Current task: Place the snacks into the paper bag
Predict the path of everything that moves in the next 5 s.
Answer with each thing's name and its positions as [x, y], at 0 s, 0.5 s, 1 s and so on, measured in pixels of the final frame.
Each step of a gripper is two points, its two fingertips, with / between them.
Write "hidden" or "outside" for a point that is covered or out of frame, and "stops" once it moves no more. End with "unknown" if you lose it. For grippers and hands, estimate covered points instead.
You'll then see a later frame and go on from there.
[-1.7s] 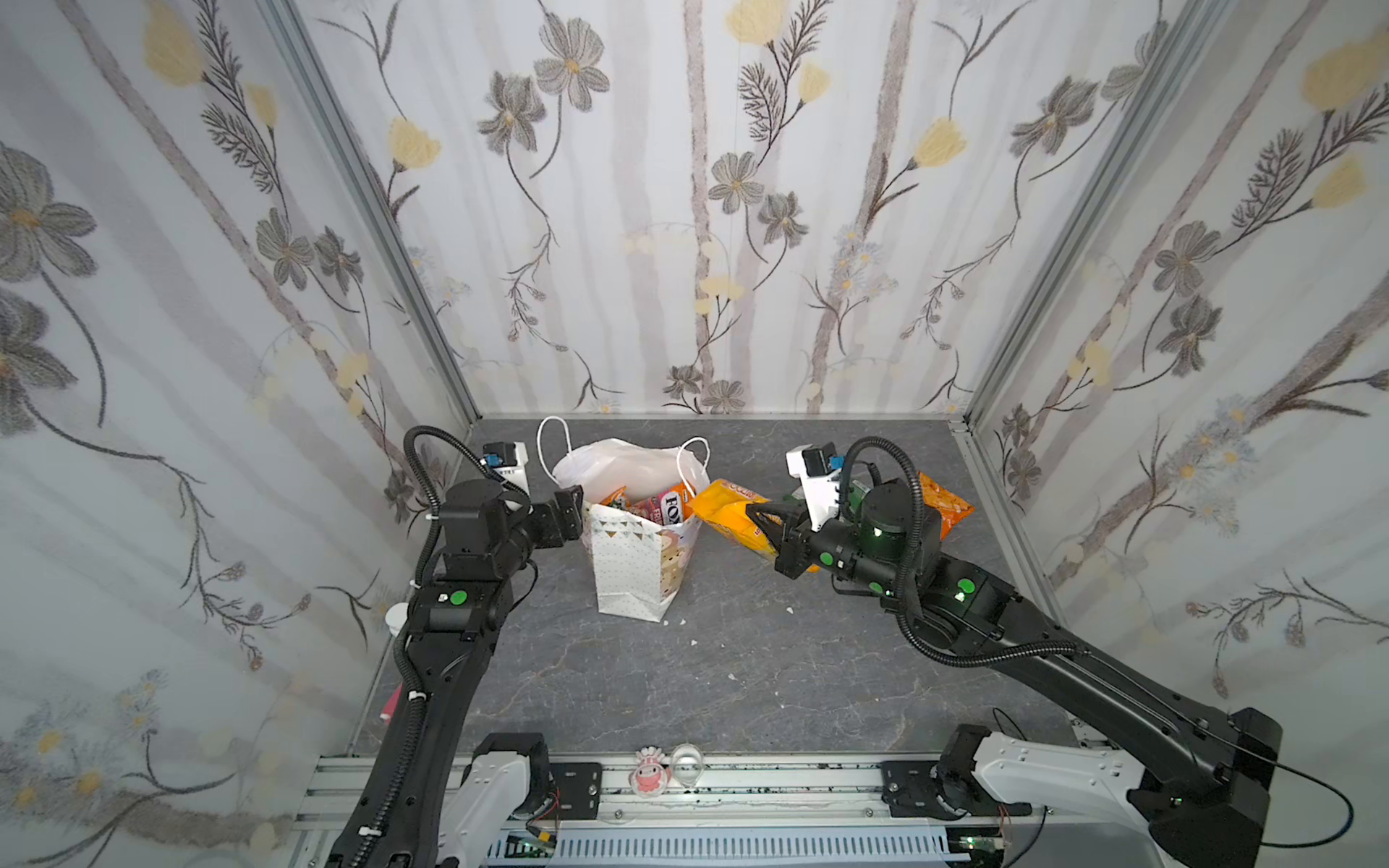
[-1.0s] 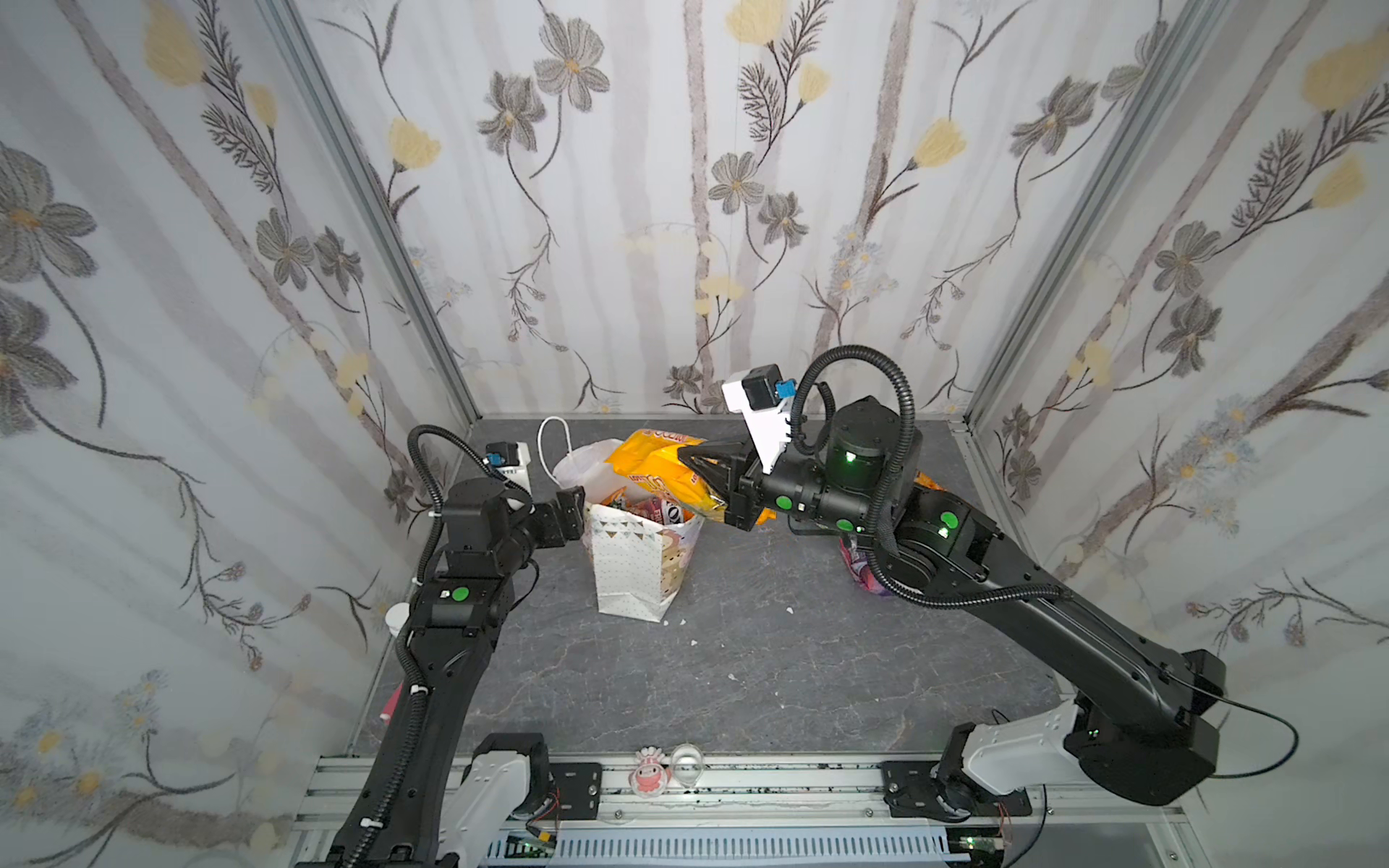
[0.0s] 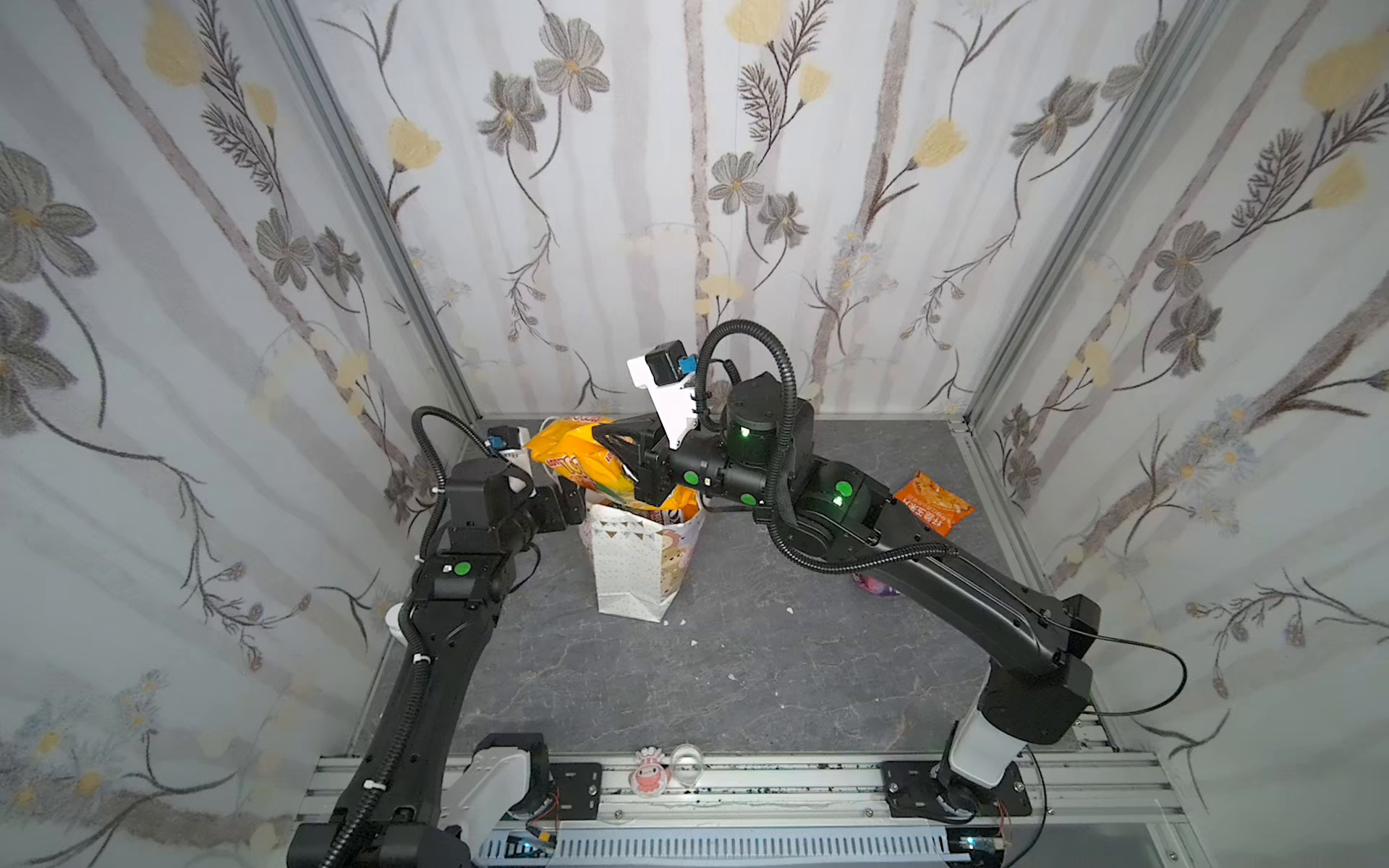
yellow snack packet: [612, 467] [613, 467] [614, 469] [613, 474] [612, 480] [611, 487] [610, 493] [611, 496] [612, 497] stops
robot's left gripper: [530, 484]/[581, 478] [534, 489]/[585, 484] [534, 492]/[584, 487] [534, 496]/[584, 491] [534, 496]/[584, 491] [534, 496]/[584, 491] [522, 476]/[575, 471] [542, 443]/[581, 441] [592, 460]/[634, 462] [614, 486]/[653, 492] [600, 473]/[634, 479]
robot's right gripper: [595, 430]/[595, 430] [599, 421]/[599, 421] [608, 422]/[608, 422] [601, 443]/[601, 443] [610, 443]/[610, 443] [589, 461]/[604, 448] [621, 434]/[638, 422] [675, 478]/[701, 462] [687, 466]/[688, 465] [696, 475]/[696, 475] [704, 478]/[704, 478]

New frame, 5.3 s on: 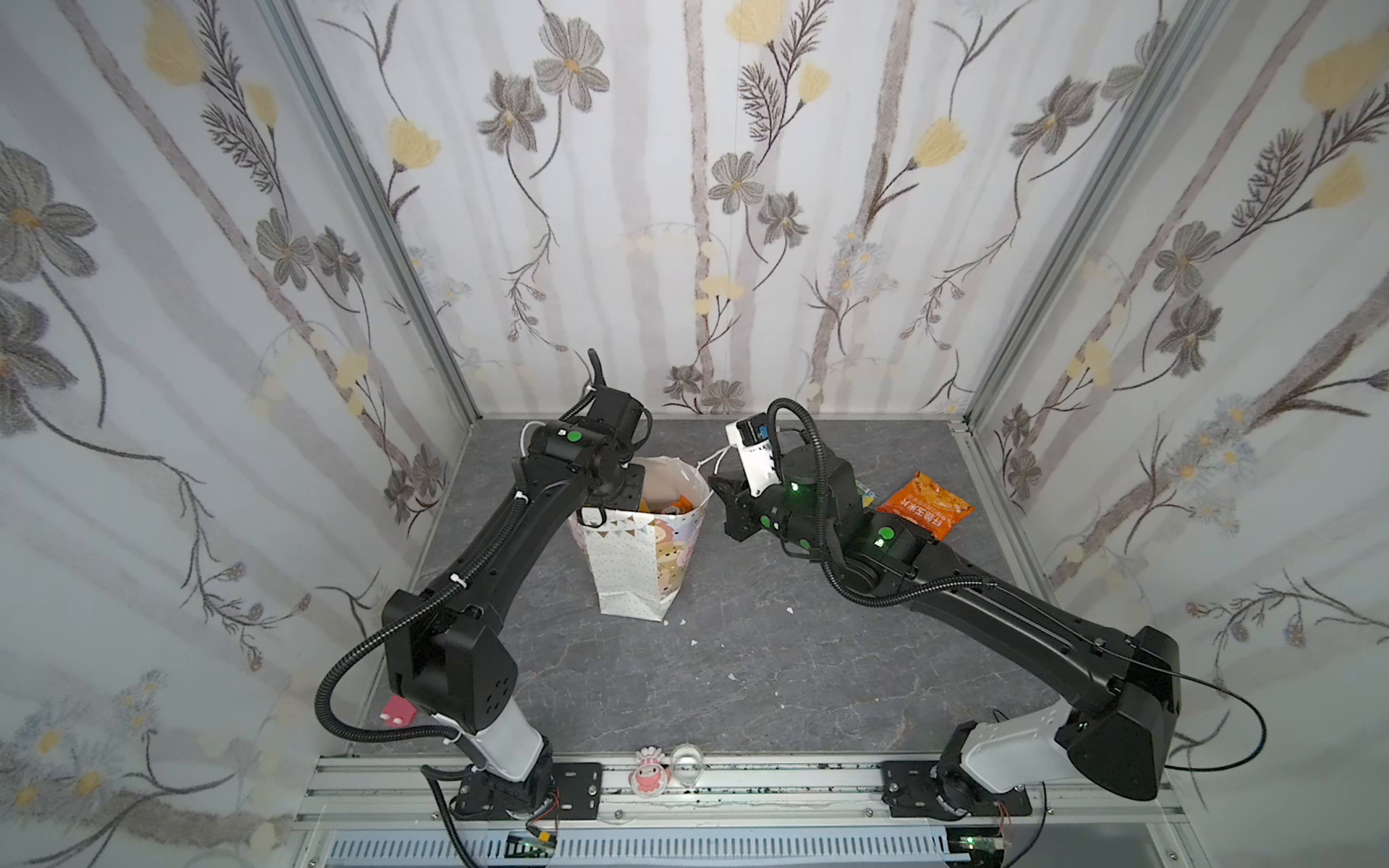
robot's left gripper: [601, 493]/[632, 499] [617, 511]/[644, 516] [608, 464]/[646, 469] [500, 441]/[555, 433] [526, 468]/[573, 460] stops
robot's right gripper: [711, 479]/[711, 479] [706, 484]/[706, 484] [696, 481]/[700, 479] [722, 476]/[747, 463] [843, 526]/[875, 527] [862, 562]/[898, 569] [850, 565]/[883, 567] [854, 577]/[882, 577] [860, 576]/[880, 576] [868, 577]/[868, 577] [859, 572]/[859, 572]

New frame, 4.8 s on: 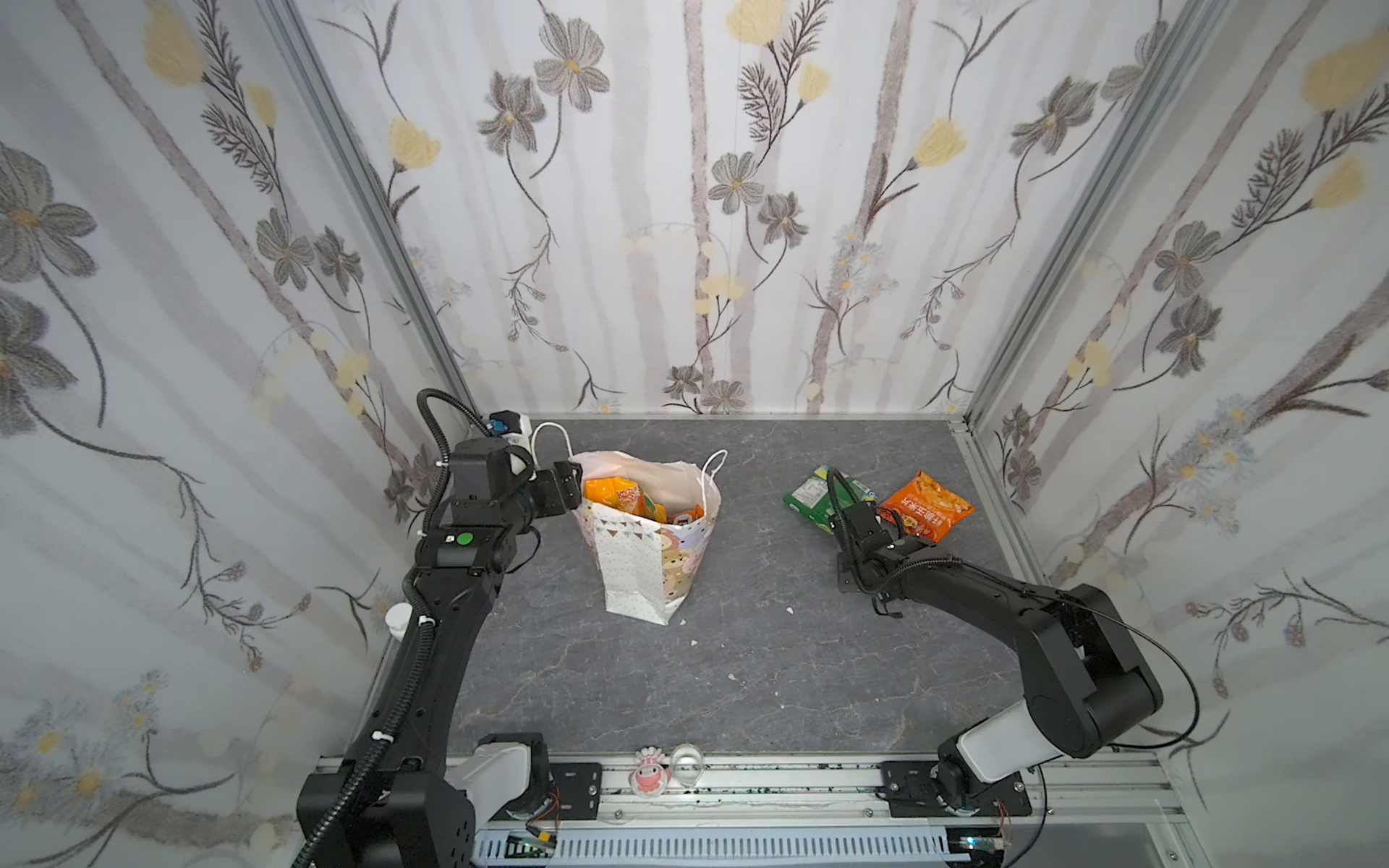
purple snack packet: [877, 551] [852, 553] [820, 574] [804, 588] [803, 588] [803, 588] [801, 586] [799, 584] [819, 561] [818, 505] [783, 456]
robot's right gripper: [866, 572]/[866, 572] [855, 562]/[855, 562] [837, 534]/[837, 534] [831, 514]/[848, 517] [841, 600]/[863, 605] [831, 600]/[849, 605] [828, 600]/[837, 603] [832, 592]/[832, 592] [823, 559]/[823, 559] [819, 496]/[819, 496] [791, 449]/[791, 449]

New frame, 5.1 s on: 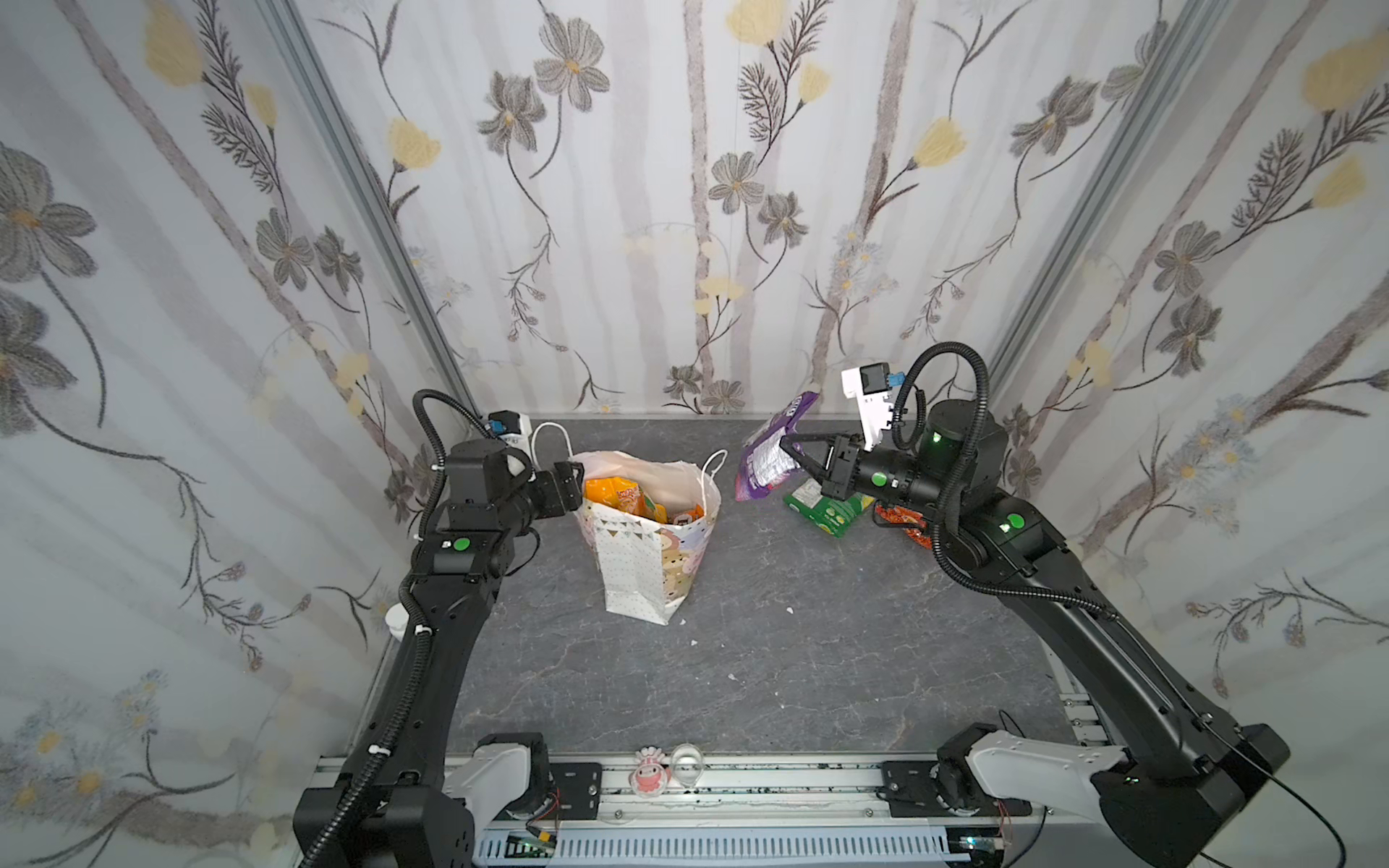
purple snack packet: [775, 447] [729, 406] [646, 433] [671, 457] [674, 473] [677, 493] hidden [658, 503] stops
robot's right gripper: [781, 442]/[781, 442] [737, 391]/[737, 391] [657, 418]/[657, 418] [676, 440]/[676, 440] [680, 452]/[680, 452] [673, 467]/[673, 467] [611, 496]/[634, 471] [663, 485]/[686, 465] [772, 487]/[797, 478] [867, 480]/[897, 481] [925, 525]/[948, 541]

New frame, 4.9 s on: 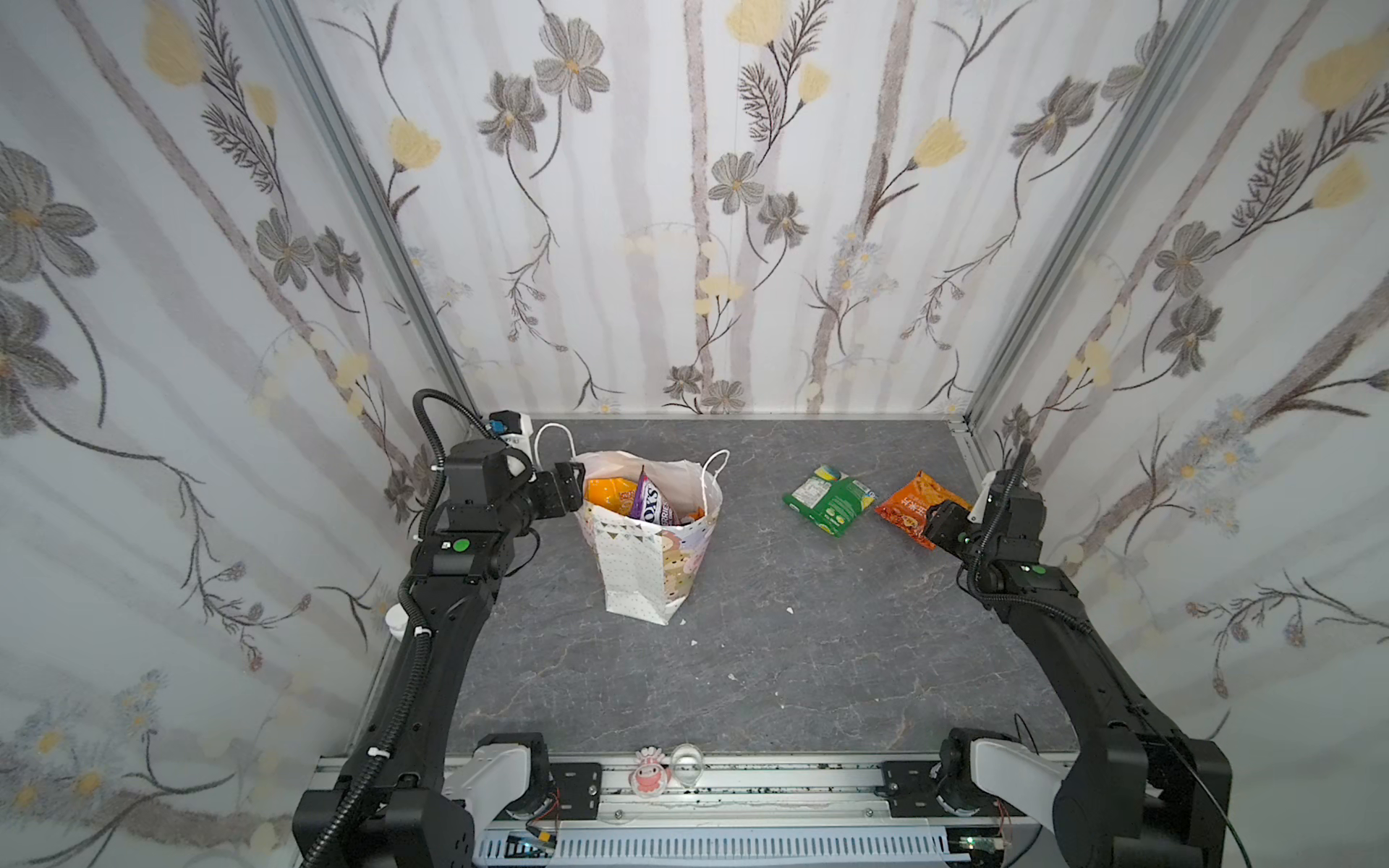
orange chip packet: [922, 510] [922, 510] [922, 510] [922, 510] [927, 506] [931, 512] [911, 464] [851, 420] [772, 398] [690, 408] [681, 453]
robot's right gripper: [927, 511]/[952, 526] [931, 548]/[947, 569] [926, 538]/[939, 559] [924, 529]/[934, 546] [928, 536]/[929, 538] [930, 537]/[930, 537] [917, 493]/[917, 493] [876, 451]/[876, 451] [794, 431]/[794, 431] [707, 445]/[707, 445] [708, 491]/[708, 491]

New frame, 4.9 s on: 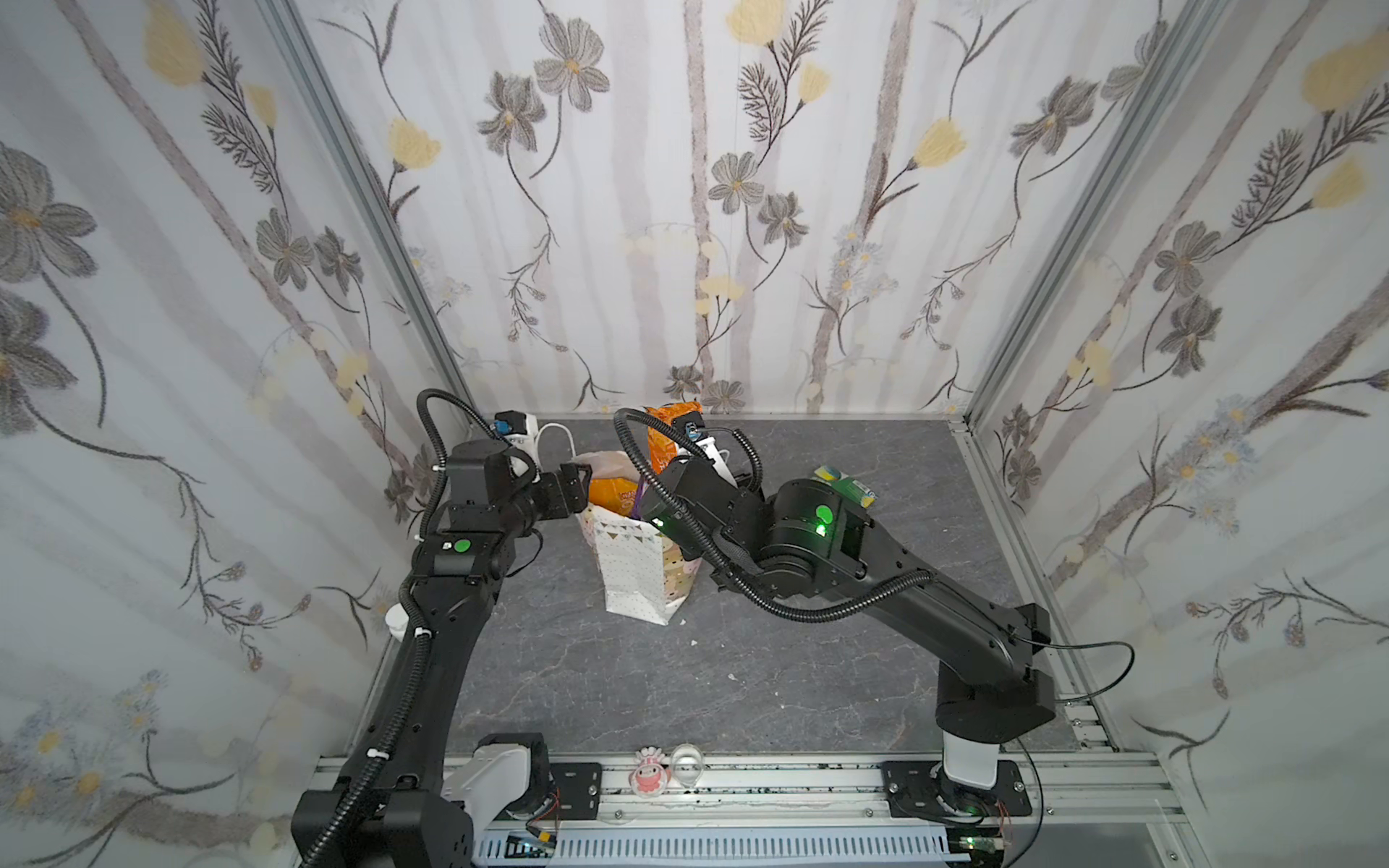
orange chip packet: [679, 451] [686, 461] [689, 471] [683, 480] [679, 483] [673, 480] [666, 478] stops
robot's left gripper: [544, 473]/[588, 469] [549, 474]/[593, 470] [549, 474]/[593, 470] [548, 474]/[592, 470] [548, 473]/[592, 470] [548, 473]/[592, 470] [546, 473]/[590, 470] [544, 473]/[589, 469] [544, 472]/[589, 469] [543, 472]/[589, 469] [509, 430]/[563, 425]
robot's right gripper: [703, 488]/[703, 488] [715, 490]/[715, 490] [692, 499]/[713, 488] [648, 491]/[674, 477] [682, 468]/[708, 460] [686, 447]/[707, 440] [659, 447]/[660, 447] [675, 426]/[701, 418] [661, 434]/[668, 431] [645, 460]/[653, 456] [695, 486]/[725, 473]

